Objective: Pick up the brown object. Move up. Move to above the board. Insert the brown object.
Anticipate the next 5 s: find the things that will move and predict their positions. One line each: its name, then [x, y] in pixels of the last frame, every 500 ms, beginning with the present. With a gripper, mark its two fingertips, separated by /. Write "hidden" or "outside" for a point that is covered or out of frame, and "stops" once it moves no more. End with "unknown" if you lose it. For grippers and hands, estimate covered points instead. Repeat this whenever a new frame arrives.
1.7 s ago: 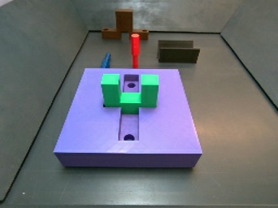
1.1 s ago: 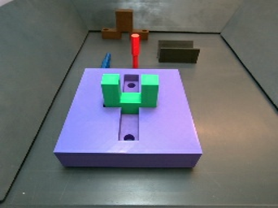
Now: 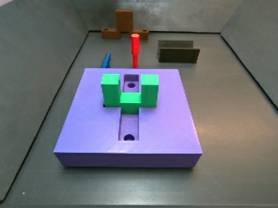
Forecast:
gripper: [137, 1]/outside [137, 4]/[113, 3] [133, 10]/[110, 9] [134, 16]/[112, 14] [134, 20]/[113, 18] [133, 22]/[112, 20] [128, 20]/[118, 19] [129, 21]/[119, 20] [130, 19]/[120, 18] [129, 14]/[119, 14] outside

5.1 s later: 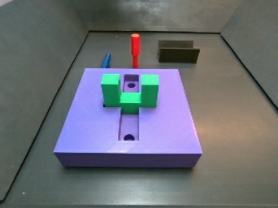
brown T-shaped block: hidden hidden hidden hidden hidden [174, 0] [156, 10] [151, 20] [164, 29] [164, 40] [165, 48]
gripper: outside outside outside outside outside outside outside outside [175, 10]/[159, 4] [167, 27]/[159, 18] [166, 38]/[164, 28]

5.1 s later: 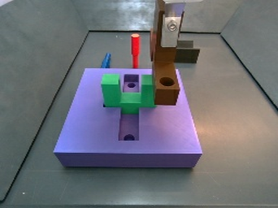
brown T-shaped block: [166, 50] [156, 56] [145, 64] [130, 64] [127, 66] [127, 70] [126, 80] [126, 83] [126, 87] [126, 90] [127, 92]
gripper: [167, 38]/[165, 28] [152, 43]/[152, 32] [148, 52]/[148, 42] [129, 51]/[131, 40] [128, 52]/[130, 41] [129, 58]/[131, 46] [128, 68]/[129, 57] [127, 72]/[129, 60] [128, 75]/[130, 63] [128, 78]/[129, 67] [129, 83]/[130, 71]

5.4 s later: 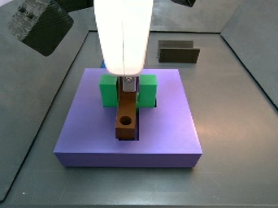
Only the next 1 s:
brown T-shaped block: [128, 94] [129, 98] [130, 102]
gripper: [129, 83]/[130, 71] [132, 85]/[133, 73] [132, 91]/[133, 79]

